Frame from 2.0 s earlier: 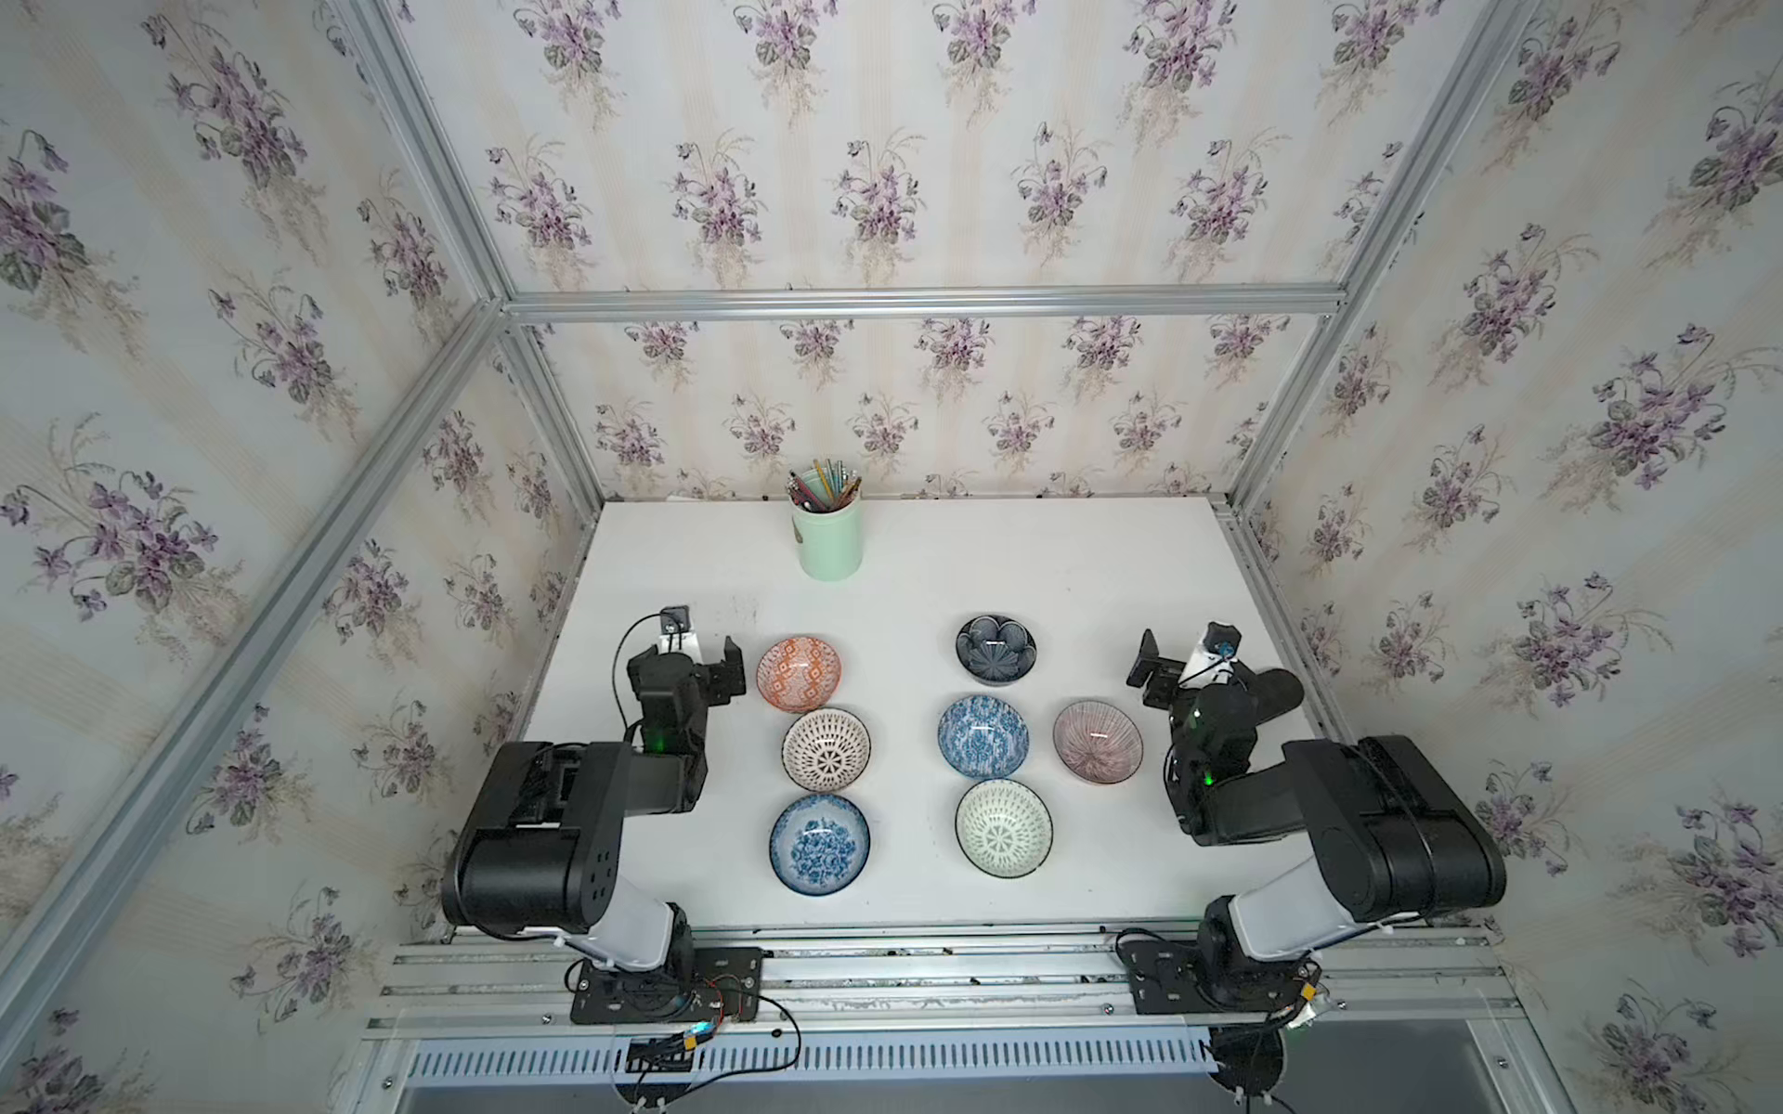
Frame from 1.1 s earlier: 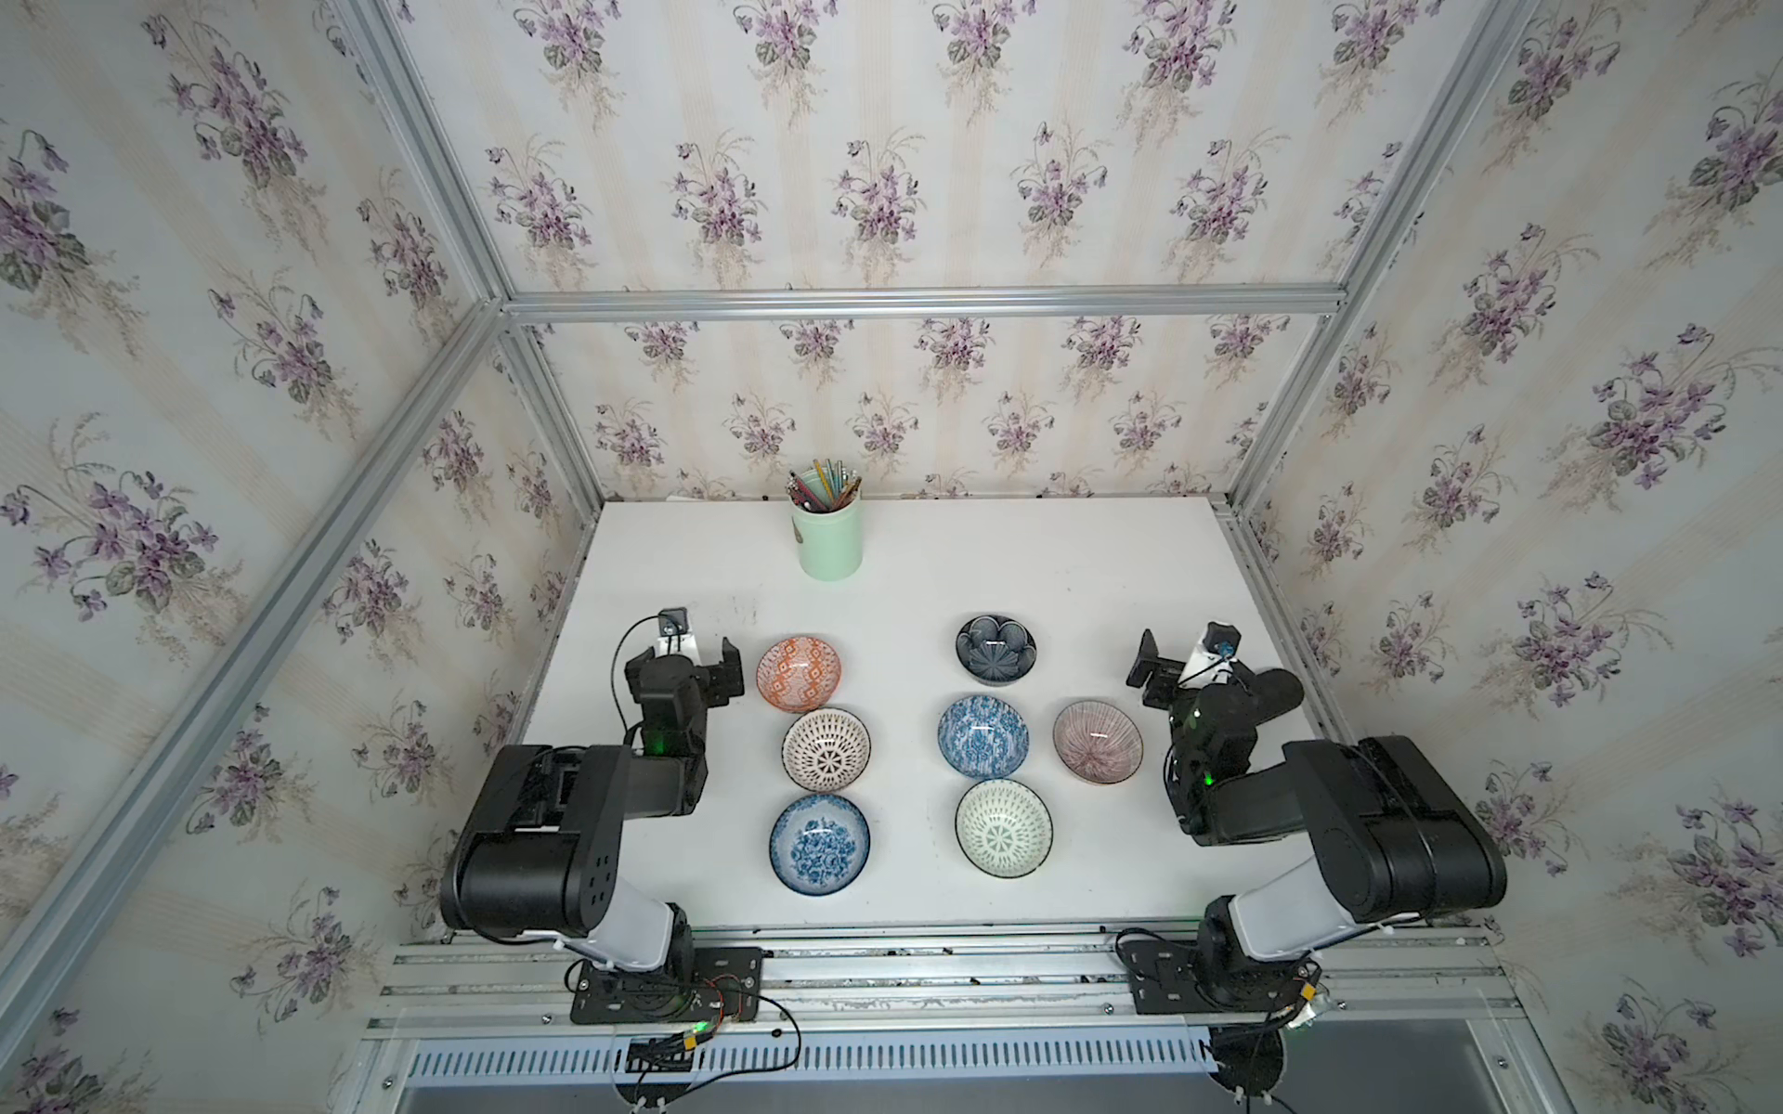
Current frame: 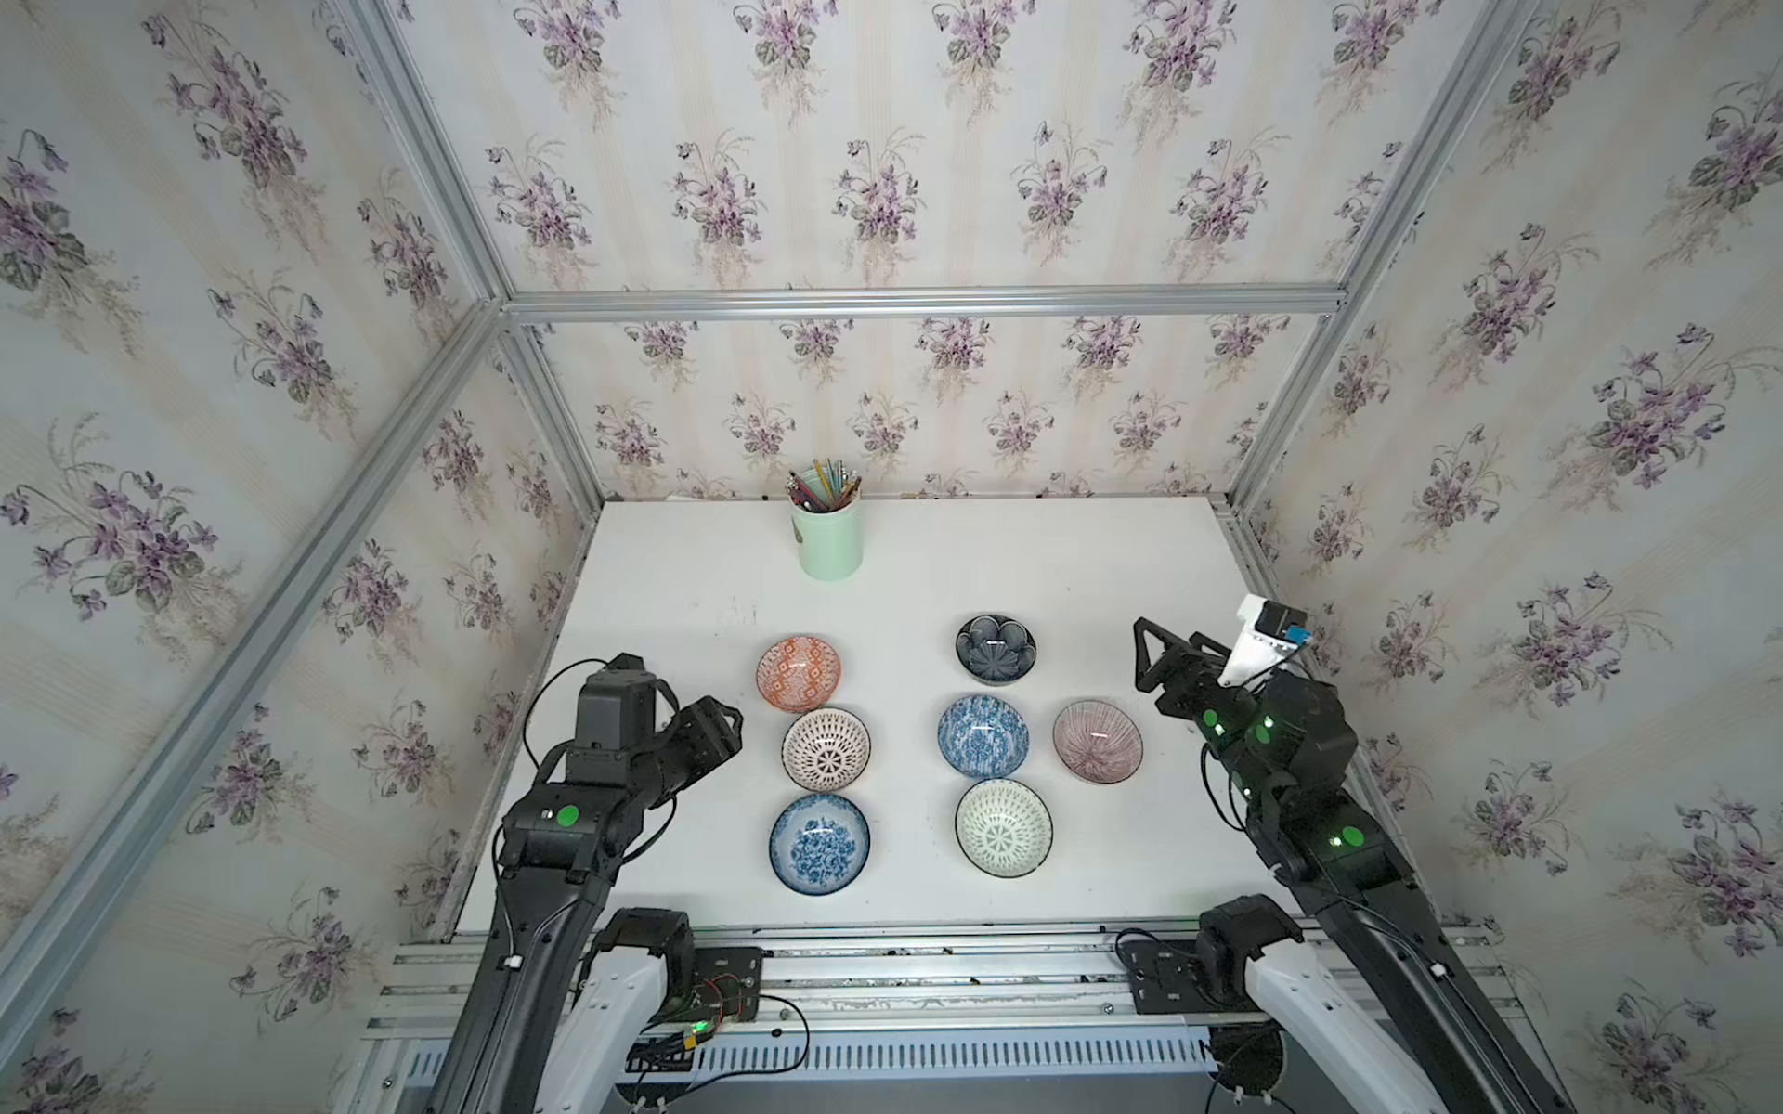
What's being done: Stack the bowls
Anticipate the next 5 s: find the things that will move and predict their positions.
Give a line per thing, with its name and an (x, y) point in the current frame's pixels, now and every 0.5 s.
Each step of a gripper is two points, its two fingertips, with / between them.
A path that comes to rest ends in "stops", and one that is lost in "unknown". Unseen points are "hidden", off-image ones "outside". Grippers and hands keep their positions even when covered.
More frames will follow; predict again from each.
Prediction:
pink patterned bowl: (1098, 741) (1098, 741) (1098, 741) (1098, 741) (1096, 734) (1055, 724) (944, 756) (882, 761) (864, 758) stops
robot's left gripper: (697, 745)/(739, 716) (719, 784)/(768, 747) (720, 791)/(769, 754) (721, 792)/(770, 756) (721, 792)/(770, 756) (738, 763)/(777, 735) (792, 742)/(826, 724) (800, 759)/(830, 748) (805, 762)/(820, 758) stops
robot's right gripper: (1139, 622)/(1192, 636) (1112, 685)/(1166, 709) (1118, 728)/(1152, 747) (1118, 753)/(1148, 771) (1130, 759)/(1134, 762) (1116, 699)/(1121, 702) (990, 744)/(995, 744) (907, 745)/(912, 743) (901, 742)/(906, 740) (896, 744)/(901, 743) (886, 742)/(896, 739)

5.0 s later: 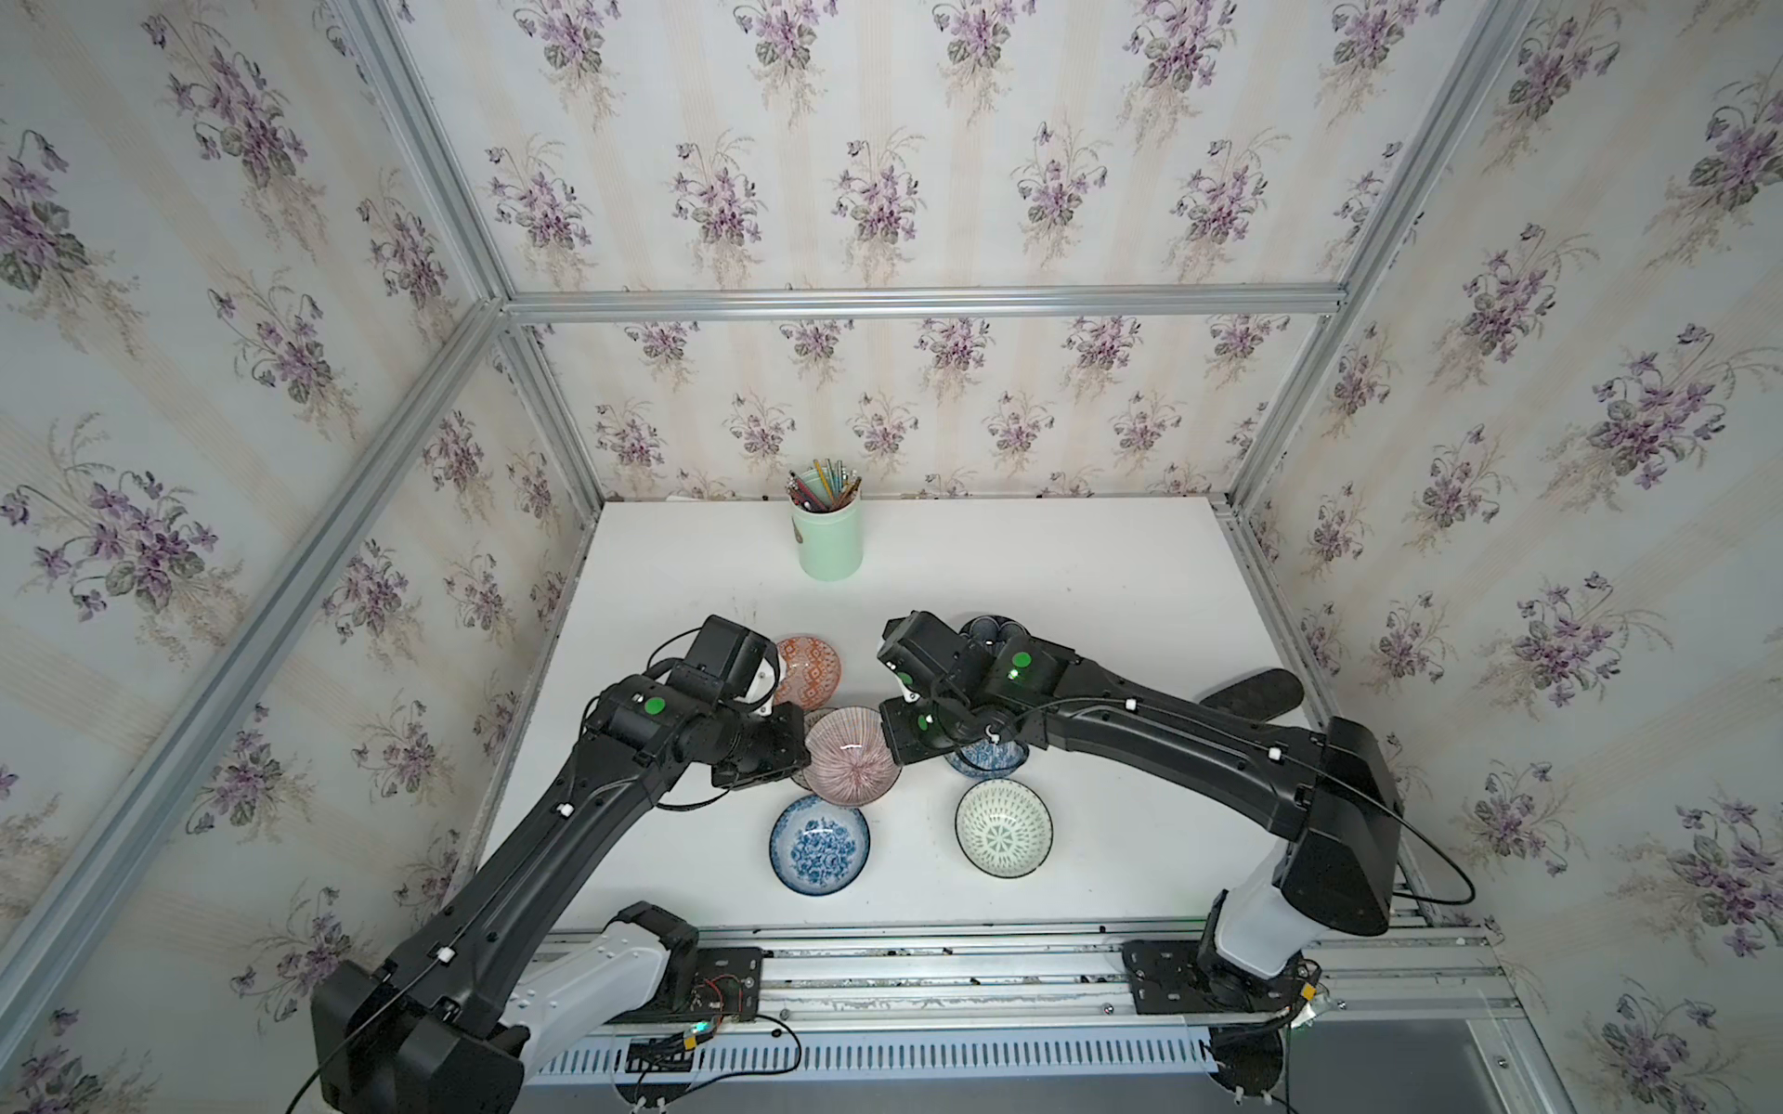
robot's left gripper: (806, 759)/(809, 758) (788, 744)/(791, 743) (780, 733)/(782, 732) (786, 749)/(788, 749) stops
robot's right gripper: (886, 742)/(896, 739) (883, 690)/(931, 678) (935, 709)/(980, 699) (938, 721)/(982, 712) (939, 730)/(982, 720) stops

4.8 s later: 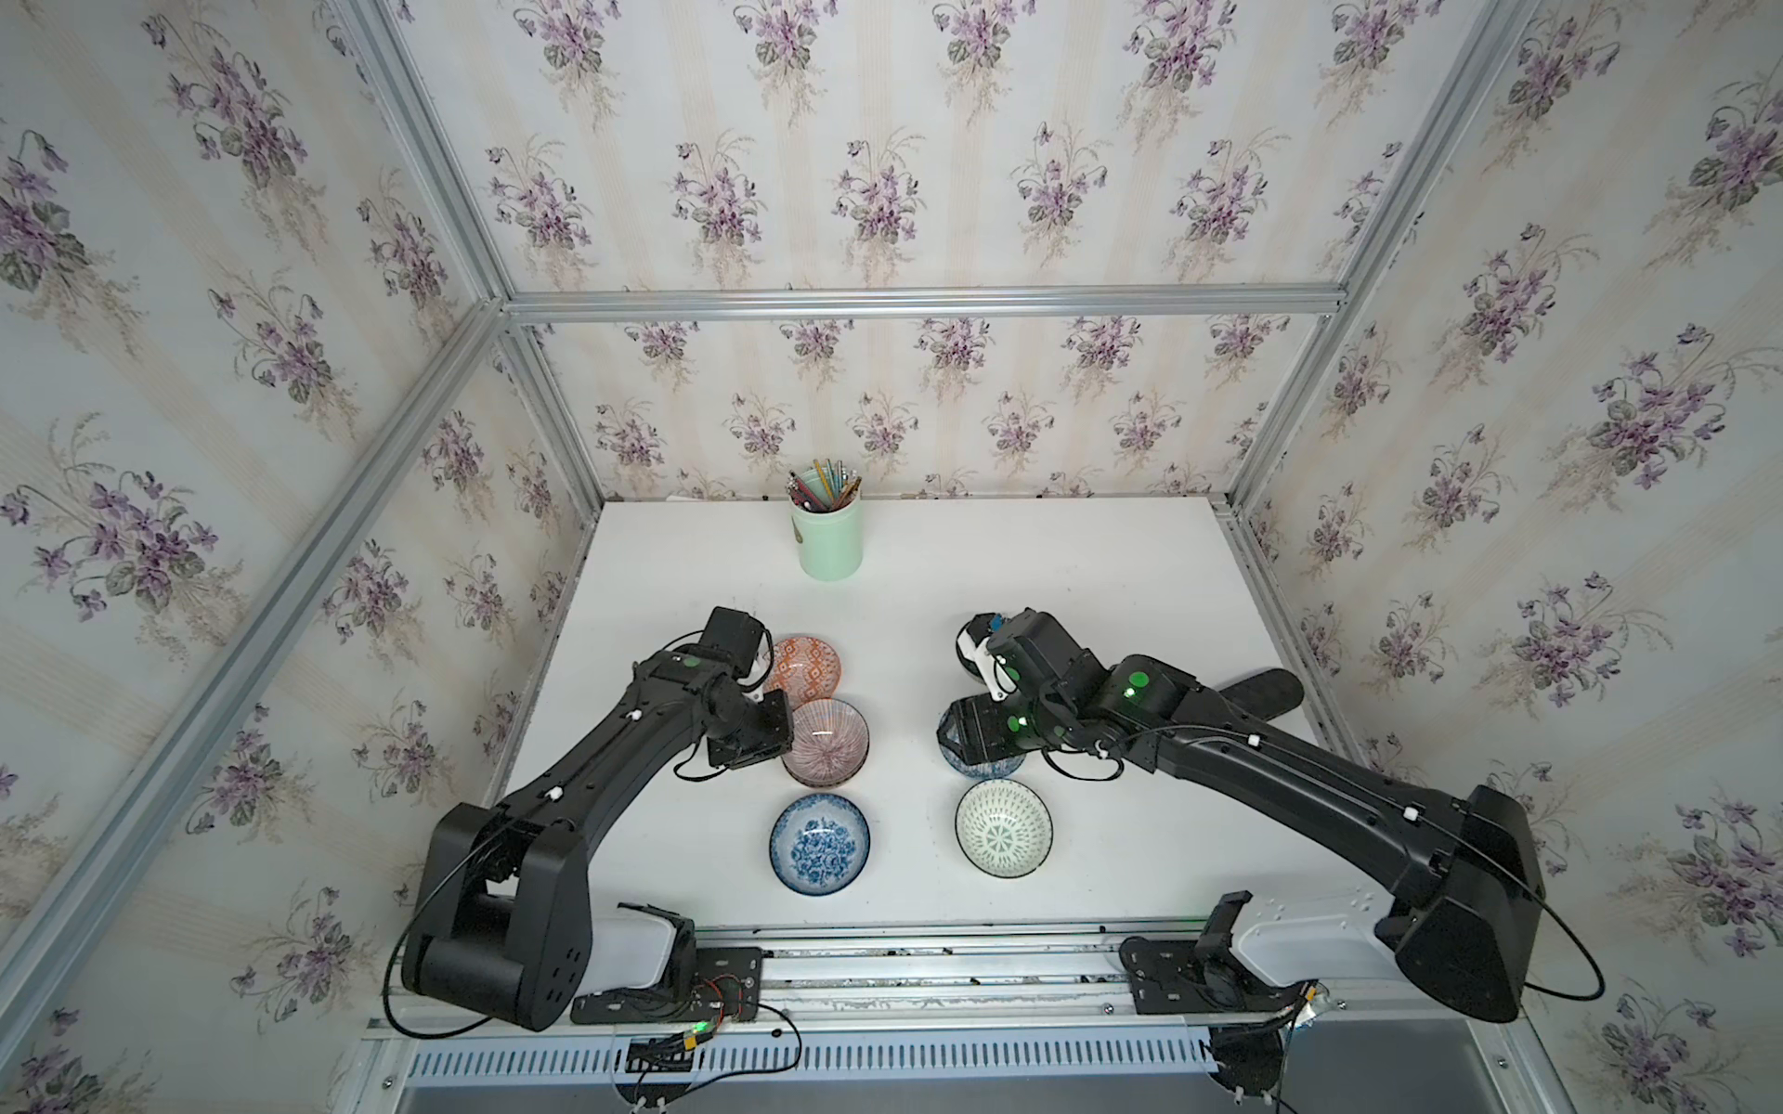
white bowl with green pattern: (1003, 827) (1003, 827) (1003, 827) (1004, 827) (1005, 827) (996, 811) (945, 780) (893, 758) (865, 743) (854, 742) (844, 741)
robot's left gripper: (778, 751)/(790, 747) (756, 744)/(791, 732) (748, 769)/(783, 755) (751, 783)/(785, 768) (753, 783)/(785, 769) (762, 780)/(794, 767) (804, 737)/(832, 728) (816, 739)/(836, 735) (806, 742)/(822, 740) (808, 739)/(816, 738) (803, 739)/(805, 739)
robot's right gripper: (940, 737)/(982, 726) (962, 727)/(1006, 718) (1028, 797)/(1063, 794) (1035, 826)/(1060, 825) (1044, 825)/(1049, 825) (1037, 810)/(1041, 810) (989, 774)/(994, 774) (928, 744)/(932, 743) (903, 726)/(908, 725) (897, 724)/(901, 722) (888, 723)/(893, 722)

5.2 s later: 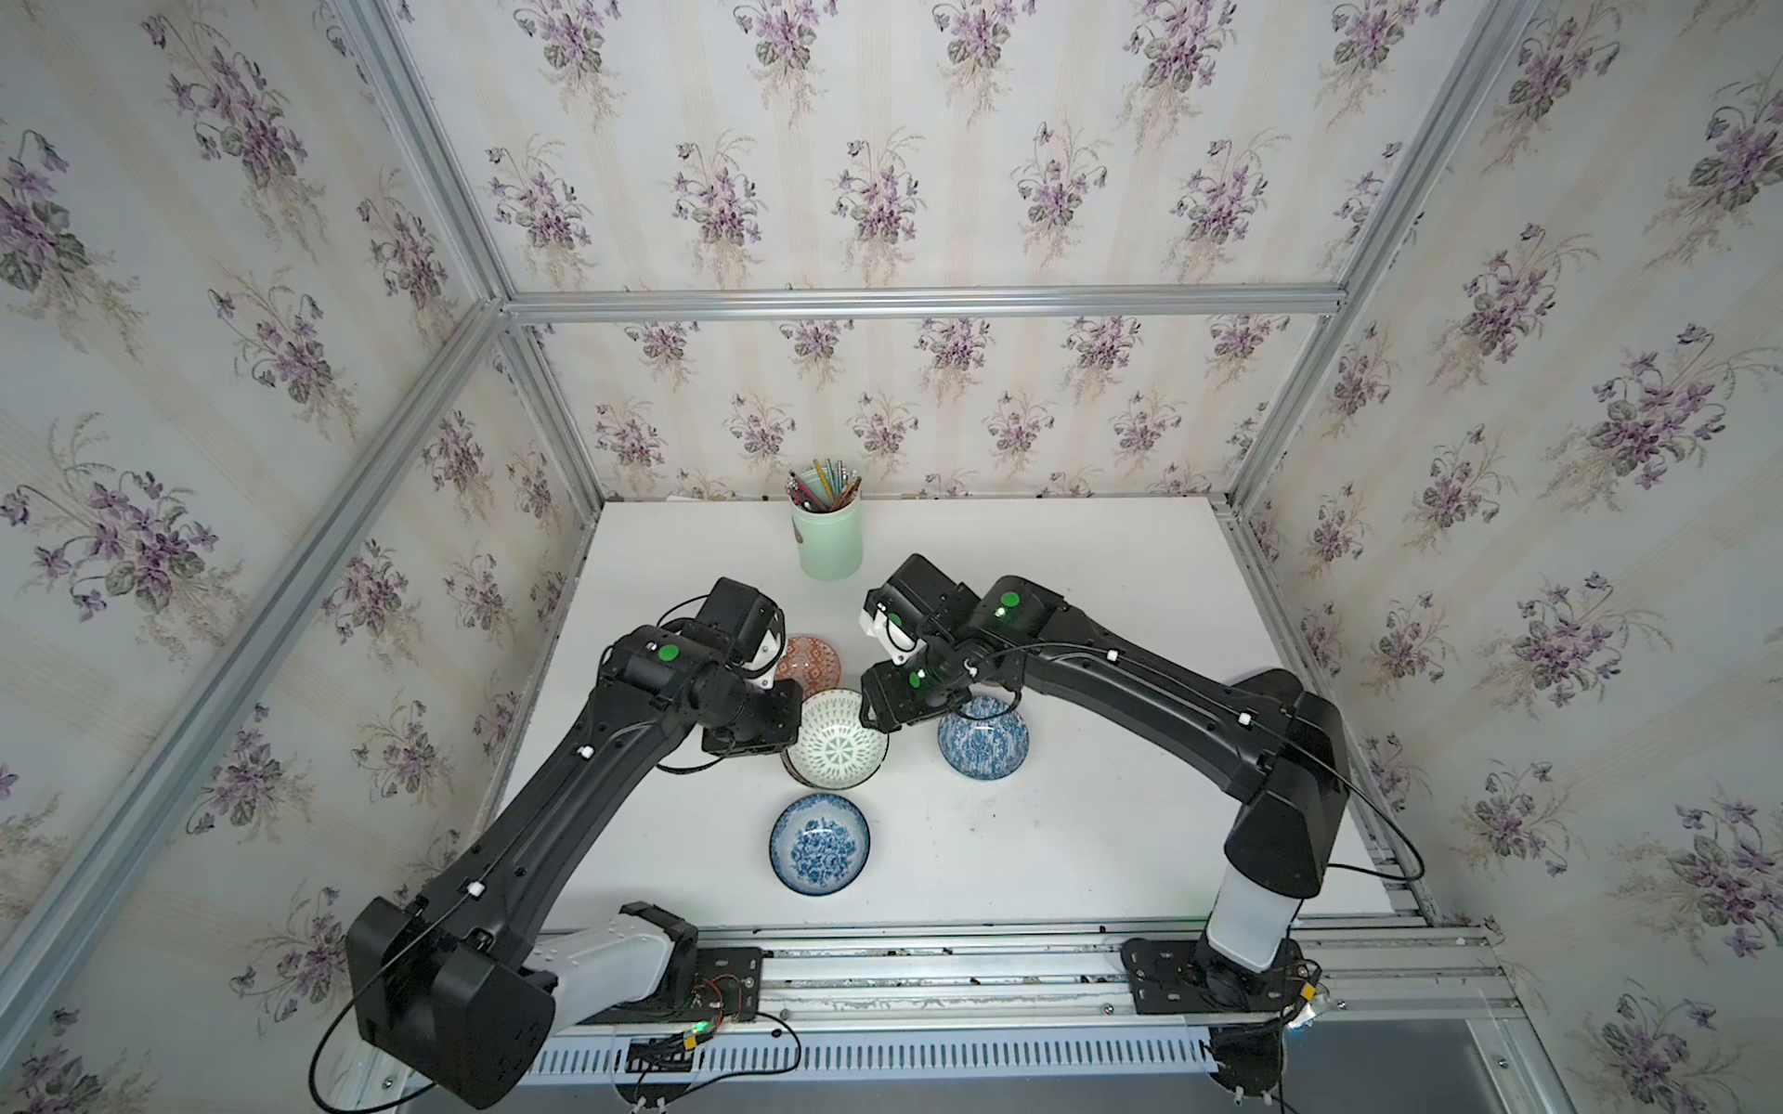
robot's right gripper: (864, 720)/(901, 709) (905, 684)/(948, 672) (919, 694)/(958, 683) (924, 698)/(963, 687) stops

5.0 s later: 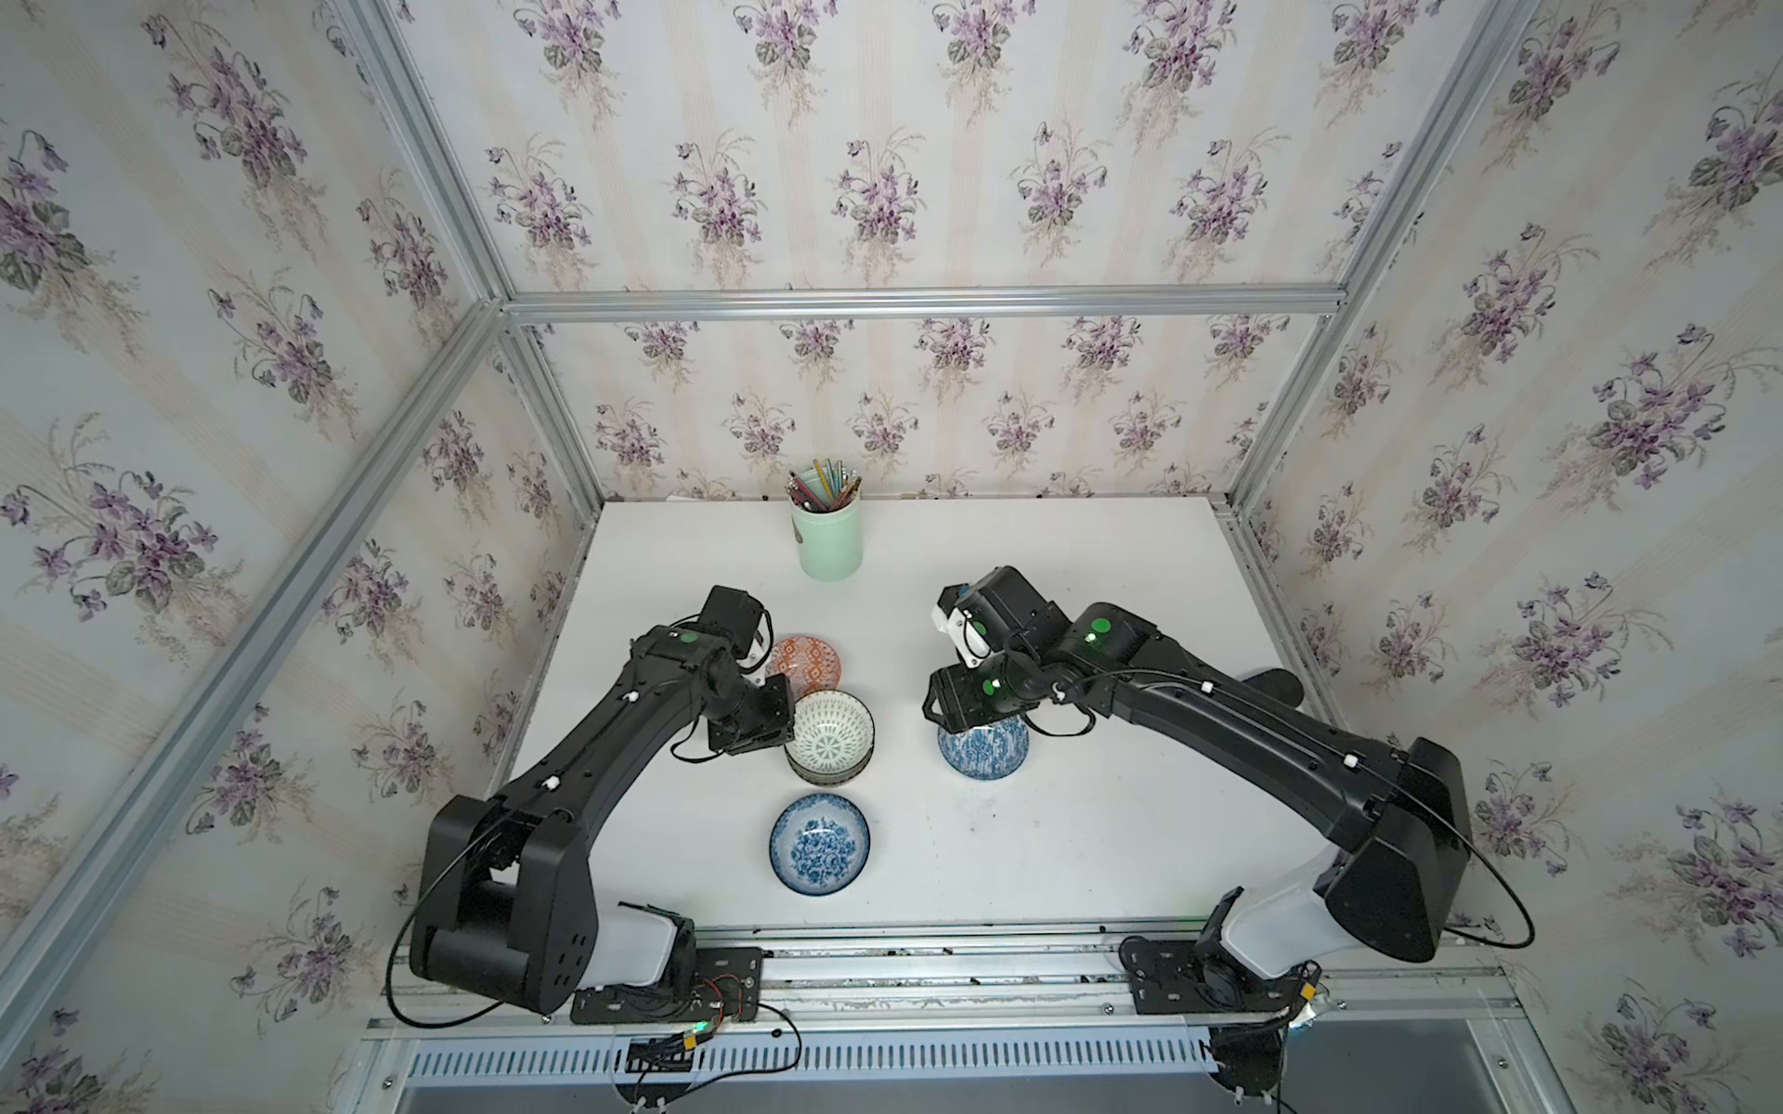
dark navy petal-patterned bowl: hidden hidden hidden (995, 649) (995, 649) (995, 649) (988, 631) (966, 640) (908, 716) (864, 760) (851, 758)
robot's left gripper: (783, 740)/(793, 737) (787, 740)/(789, 740) (773, 741)/(802, 731) (750, 733)/(785, 724) (750, 735)/(785, 727) (750, 734)/(784, 726) (744, 732)/(779, 724) (758, 727)/(791, 718) (777, 725)/(808, 716) (798, 750)/(820, 746) (802, 754)/(811, 752)
robot's right gripper: (926, 712)/(965, 700) (926, 712)/(965, 700) (929, 708)/(969, 697) (992, 637)/(1022, 640) (1027, 641)/(1053, 647) (1027, 654)/(1039, 657) (1024, 641)/(1029, 643) (1008, 631)/(1014, 632) (938, 730)/(944, 728) (899, 739)/(904, 737) (889, 740)/(894, 737)

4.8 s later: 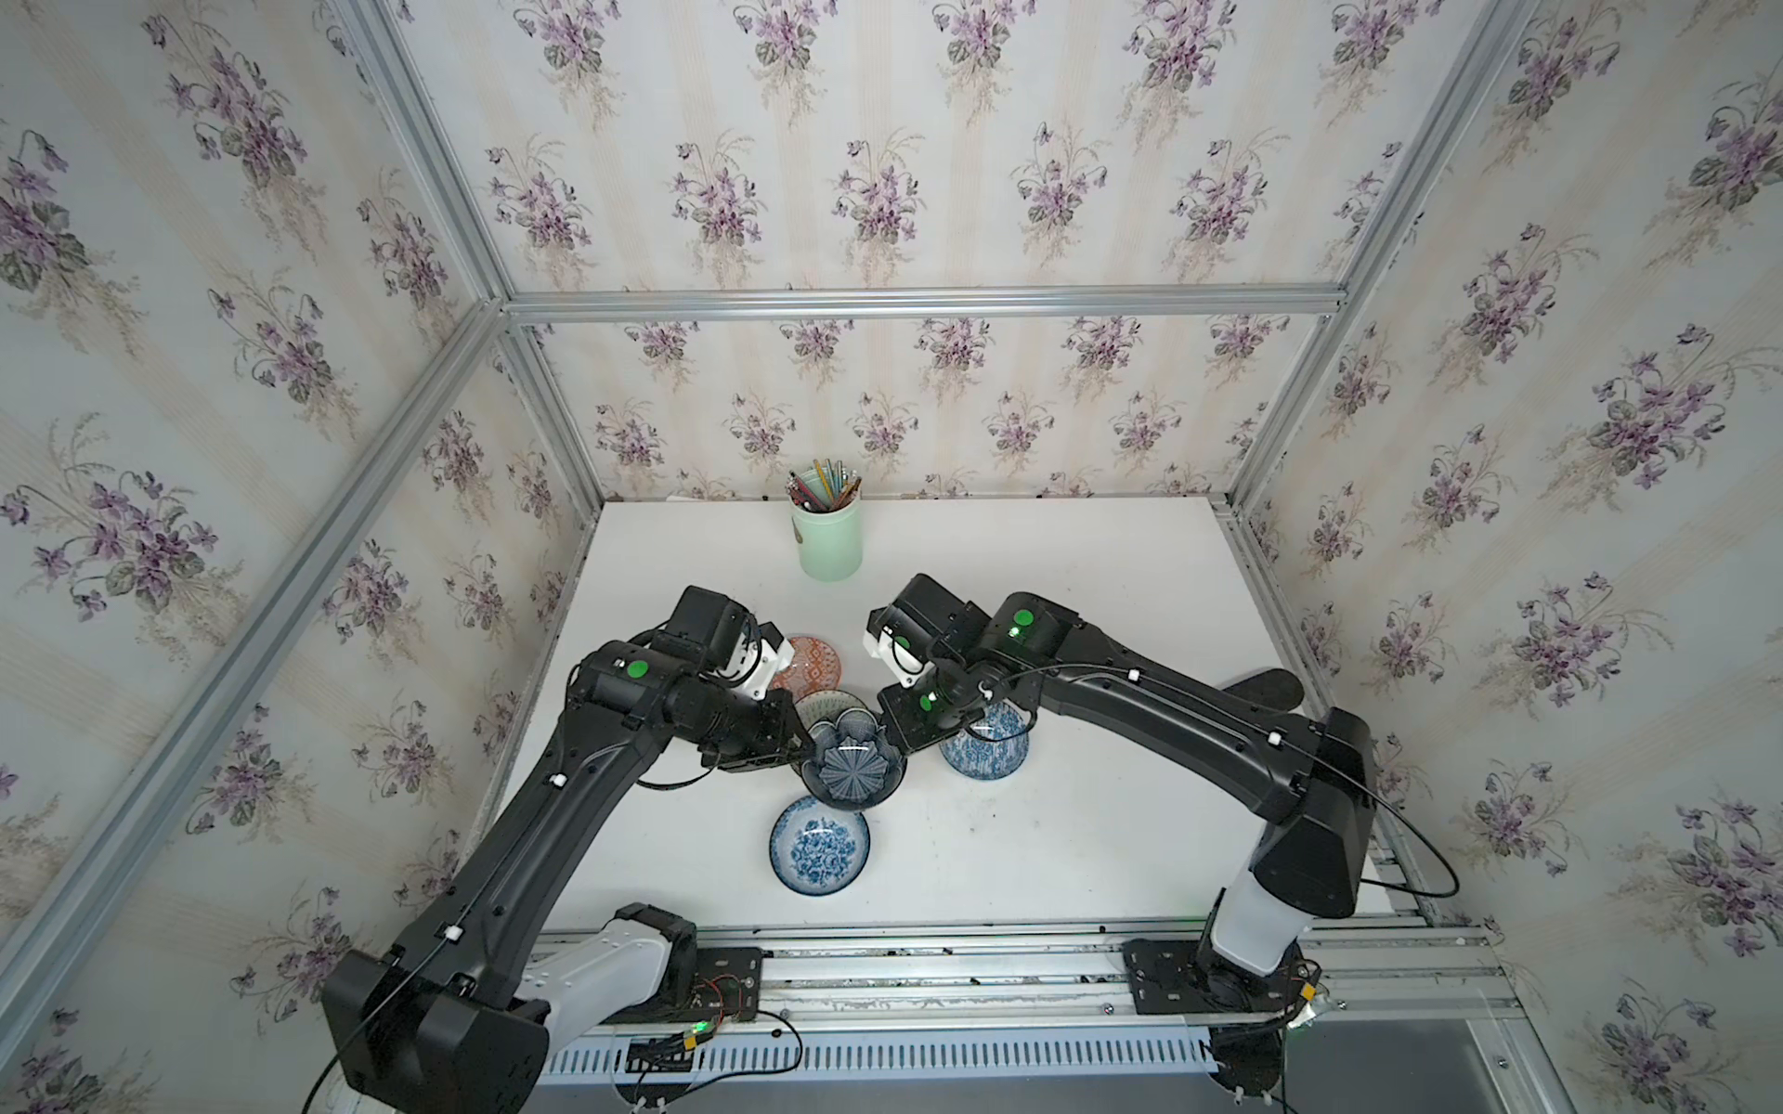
dark navy petal-patterned bowl: (852, 758) (847, 758) (836, 744) (832, 733) stops
robot's left gripper: (801, 753)/(815, 751) (801, 753)/(805, 753) (791, 745)/(794, 745) (788, 730)/(791, 730) (785, 720)/(787, 719) (786, 723)/(788, 722) stops
robot's right gripper: (889, 739)/(895, 736) (884, 737)/(890, 735) (859, 737)/(898, 720) (896, 698)/(937, 683) (908, 709)/(947, 694) (909, 713)/(948, 699) stops

